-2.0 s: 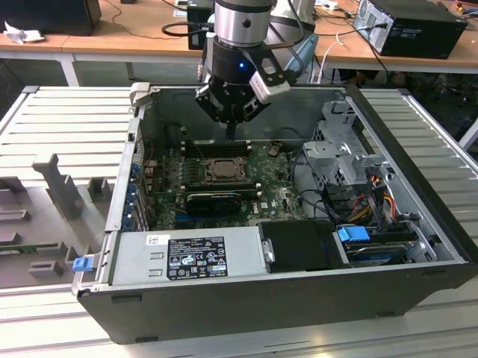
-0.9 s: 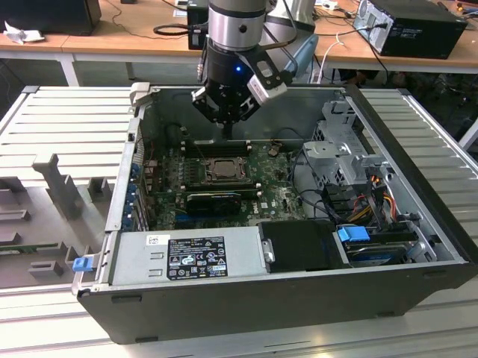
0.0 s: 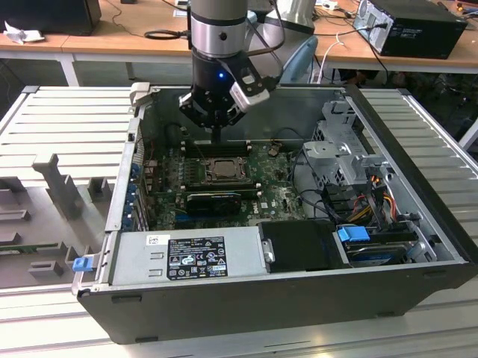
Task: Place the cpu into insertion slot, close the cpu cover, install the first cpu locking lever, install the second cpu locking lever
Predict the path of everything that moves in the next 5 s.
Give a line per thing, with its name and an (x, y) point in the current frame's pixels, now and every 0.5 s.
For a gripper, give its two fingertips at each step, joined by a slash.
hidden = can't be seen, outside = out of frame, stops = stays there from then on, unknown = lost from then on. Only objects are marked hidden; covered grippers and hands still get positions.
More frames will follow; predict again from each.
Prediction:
gripper: (216, 142)/(215, 142) (212, 146)/(211, 146) (205, 147)/(204, 147) (202, 147)/(202, 148) (199, 148)/(199, 148) (195, 148)/(194, 148) (188, 148)/(188, 148) (185, 146)/(185, 146) (185, 142)/(185, 142) stops

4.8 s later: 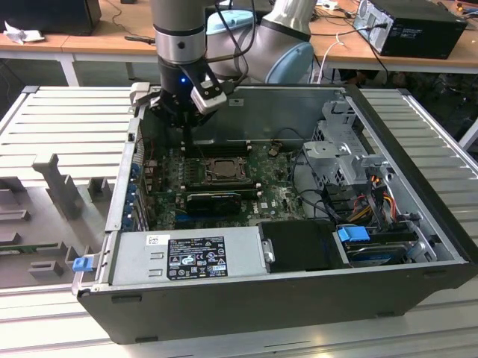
thin metal cpu locking lever: (200, 149) (205, 150) (210, 150) (214, 151) (219, 151) stops
gripper: (188, 142)/(188, 142) (190, 142)/(190, 142) (198, 142)/(198, 142) (208, 143)/(208, 143) (216, 144)/(216, 144) (219, 144)/(219, 144) (219, 144)/(219, 144) (219, 144)/(219, 144) (222, 147)/(222, 147) stops

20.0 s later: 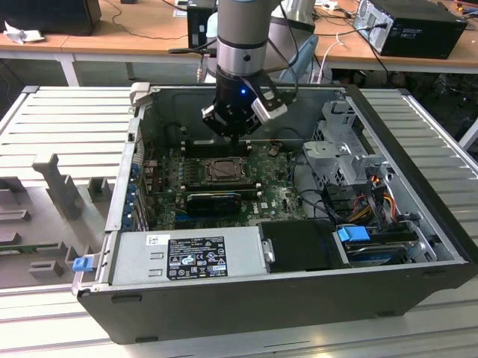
gripper: (233, 150)/(233, 150) (233, 148)/(233, 148) (234, 151)/(234, 151) (234, 153)/(234, 153) (234, 154)/(234, 154) (235, 156)/(234, 156) (235, 158)/(235, 158) (236, 162)/(235, 162) (236, 163)/(235, 163) (235, 162)/(235, 162) (235, 167)/(234, 167)

